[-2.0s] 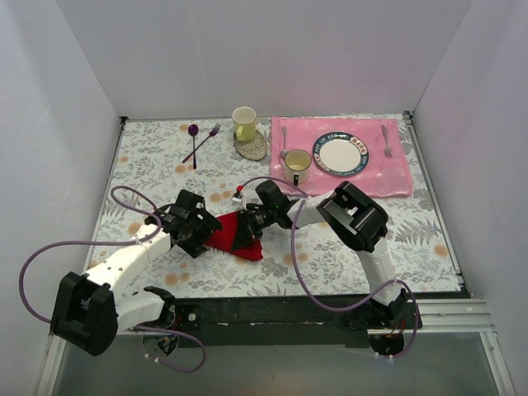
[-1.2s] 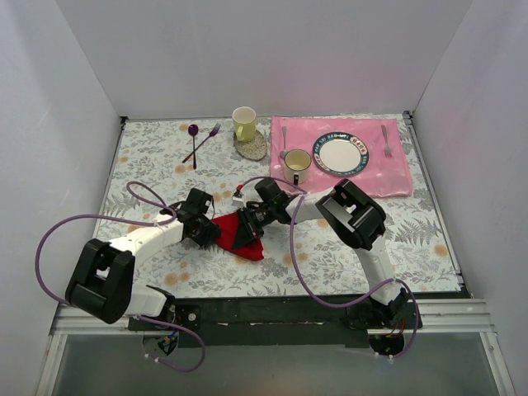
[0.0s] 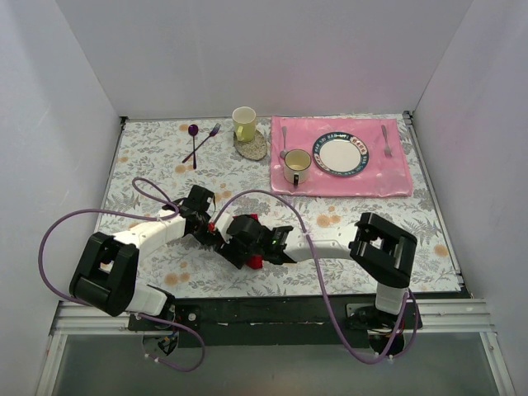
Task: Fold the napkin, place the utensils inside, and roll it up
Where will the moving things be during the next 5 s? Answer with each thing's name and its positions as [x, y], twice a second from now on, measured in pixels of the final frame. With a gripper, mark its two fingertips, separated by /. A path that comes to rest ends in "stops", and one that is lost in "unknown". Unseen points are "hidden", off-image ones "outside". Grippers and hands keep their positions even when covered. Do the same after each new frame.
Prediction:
robot's left gripper: [219, 241]/[222, 238] [214, 245]/[221, 238] [202, 241]/[216, 227] [211, 243]/[225, 229] [216, 243]/[222, 236] [217, 242]/[222, 237] [218, 241]/[222, 237] [215, 243]/[221, 238] [200, 237]/[216, 222] [210, 247]/[226, 232] [210, 243]/[218, 236]
robot's right gripper: [228, 257]/[236, 242] [232, 249]/[232, 249] [231, 246]/[232, 245] [235, 247]/[235, 247] [235, 247]/[235, 247] [238, 234]/[246, 225] [229, 256]/[237, 240] [233, 249]/[235, 245] [231, 244]/[232, 243] [233, 245]/[234, 244] [234, 244]/[237, 242]

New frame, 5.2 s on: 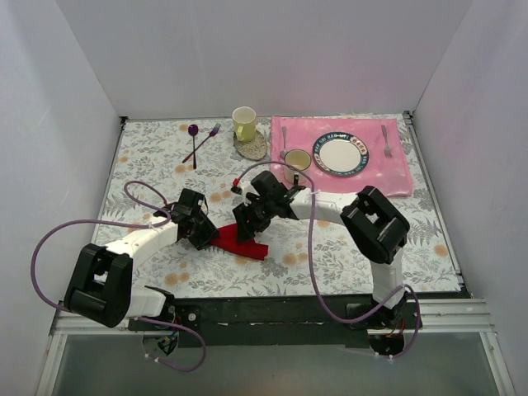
robot's left gripper: [210, 243]/[217, 236] [210, 243]/[218, 237] [207, 244]/[220, 233] [205, 239]/[222, 224] [213, 240]/[228, 228] [214, 239]/[223, 231] [215, 240]/[224, 232] [212, 242]/[228, 228] [206, 234]/[227, 214] [213, 241]/[233, 222] [215, 243]/[233, 226]
robot's right gripper: [237, 241]/[246, 233] [228, 256]/[239, 237] [236, 249]/[239, 244] [236, 241]/[238, 240] [236, 247]/[237, 247] [231, 240]/[241, 234] [228, 254]/[242, 236] [233, 246]/[240, 237] [233, 242]/[236, 240] [232, 248]/[235, 248] [232, 248]/[235, 248]

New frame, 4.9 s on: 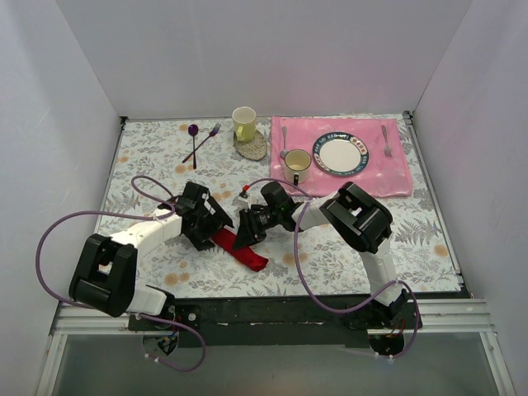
robot's left gripper: [213, 244]/[233, 226] [218, 243]/[230, 231] [219, 242]/[228, 234] [219, 242]/[228, 234] [210, 240]/[228, 224] [215, 241]/[233, 226] [220, 233]/[228, 227] [221, 233]/[228, 227] [222, 234]/[229, 228] [214, 236]/[231, 222] [217, 231]/[235, 217]
robot's right gripper: [232, 248]/[235, 248] [231, 243]/[243, 237] [232, 250]/[247, 233] [234, 255]/[244, 240] [237, 241]/[240, 238] [236, 240]/[238, 240] [235, 242]/[239, 242] [231, 244]/[246, 231] [233, 250]/[246, 235] [236, 242]/[242, 237] [238, 240]/[241, 239]

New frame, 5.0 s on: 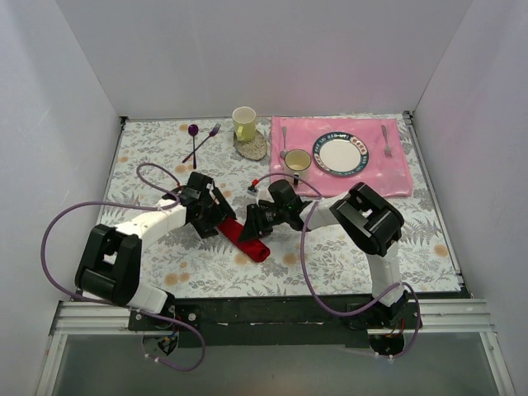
robot's left gripper: [217, 232]/[235, 218] [224, 232]/[236, 224] [225, 231]/[233, 225] [224, 231]/[232, 225] [221, 232]/[234, 223] [215, 221]/[232, 208] [222, 232]/[239, 219] [223, 233]/[239, 221] [208, 232]/[228, 218] stops
robot's right gripper: [238, 240]/[241, 240] [237, 241]/[242, 241] [236, 240]/[251, 229] [235, 247]/[250, 230] [240, 245]/[247, 237] [242, 235]/[246, 233] [239, 238]/[243, 238] [237, 238]/[244, 238] [231, 243]/[242, 238] [234, 244]/[247, 236] [237, 239]/[250, 231]

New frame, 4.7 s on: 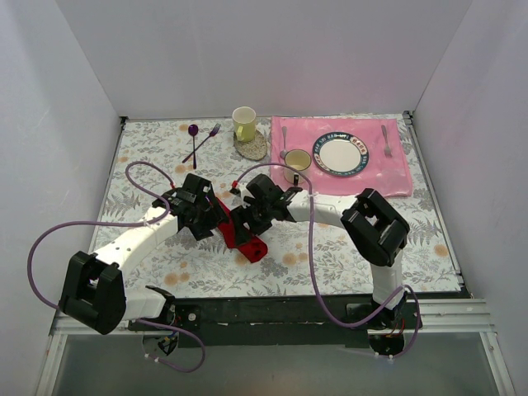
robot's left gripper: [212, 233]/[227, 222] [210, 231]/[225, 220] [210, 230]/[225, 219] [220, 230]/[234, 220] [222, 241]/[236, 230] [225, 240]/[238, 228] [210, 240]/[227, 225] [180, 235]/[197, 216] [178, 236]/[196, 217] [196, 230]/[213, 211] [215, 228]/[229, 209]
robot's right gripper: [236, 243]/[249, 235] [238, 238]/[247, 232] [234, 242]/[241, 237] [234, 241]/[243, 235] [233, 237]/[245, 229] [236, 233]/[248, 227] [230, 233]/[244, 221] [229, 242]/[243, 229] [232, 243]/[243, 231] [236, 235]/[240, 231] [239, 231]/[242, 228]

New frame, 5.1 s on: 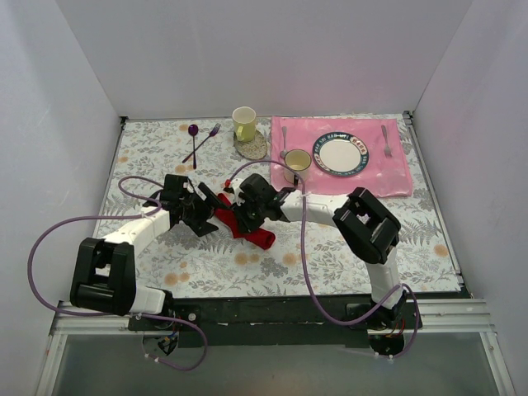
robot's left gripper: [218, 227]/[231, 208] [225, 232]/[237, 213] [233, 237]/[245, 215] [229, 239]/[242, 217] [217, 220]/[230, 201] [224, 214]/[235, 198] [237, 231]/[238, 229] [241, 237]/[242, 235] [240, 243]/[241, 241] [238, 247]/[239, 246] [237, 248]/[238, 247]
robot's right gripper: [240, 230]/[243, 228] [245, 228]/[247, 226] [245, 227]/[247, 226] [243, 228]/[248, 224] [242, 238]/[252, 228] [244, 229]/[255, 221] [250, 226]/[258, 221] [249, 226]/[259, 220] [245, 225]/[257, 218] [242, 236]/[255, 223] [245, 241]/[258, 226]

